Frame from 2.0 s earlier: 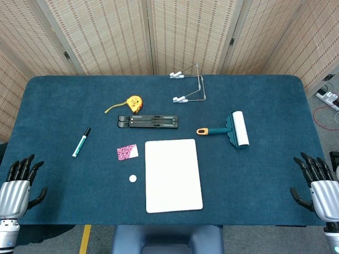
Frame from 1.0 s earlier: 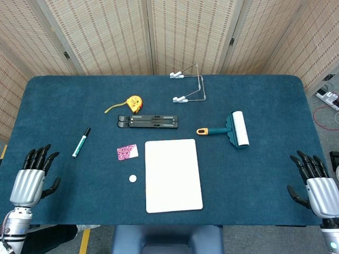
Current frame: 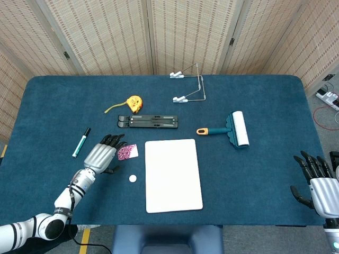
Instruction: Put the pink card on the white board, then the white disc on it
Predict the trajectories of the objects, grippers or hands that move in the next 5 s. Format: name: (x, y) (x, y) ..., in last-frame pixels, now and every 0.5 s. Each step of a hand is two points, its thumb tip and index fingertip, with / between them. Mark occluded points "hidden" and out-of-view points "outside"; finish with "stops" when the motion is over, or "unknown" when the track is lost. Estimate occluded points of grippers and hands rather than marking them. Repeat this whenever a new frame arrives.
pink patterned card: (128, 152) (128, 152) (128, 152) (128, 152) (128, 152) (128, 153) (130, 153) (149, 164) (166, 176) (168, 173) (168, 173)
left robot hand: (119, 167)/(127, 143) (126, 164)/(132, 142) (126, 163)/(131, 143) (126, 161)/(130, 144) (127, 161)/(130, 144) (127, 161)/(131, 144) (129, 162)/(132, 144) (144, 171)/(152, 155) (160, 182)/(169, 166) (164, 179)/(174, 159) (148, 177)/(156, 161)
right robot hand: (291, 186)/(295, 156) (293, 186)/(297, 157) (295, 186)/(298, 156) (294, 185)/(297, 156) (294, 185)/(297, 156) (294, 186)/(297, 157) (294, 187)/(297, 157) (296, 187)/(299, 158) (298, 188)/(301, 158) (299, 187)/(303, 158) (295, 186)/(298, 157)

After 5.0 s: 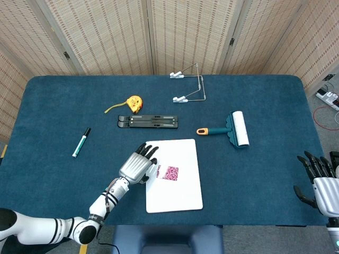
small white disc: (133, 178) (133, 178) (133, 178) (133, 178) (133, 178) (138, 177) (154, 175) (165, 174) (168, 173) stops
left robot hand: (148, 177)/(156, 161) (131, 182)/(141, 167) (132, 183)/(139, 171) (131, 183)/(137, 171) (131, 183)/(138, 171) (136, 182)/(142, 169) (153, 179)/(160, 167) (163, 178)/(170, 165) (167, 177)/(174, 162) (158, 174)/(167, 153) (120, 164)/(124, 142)

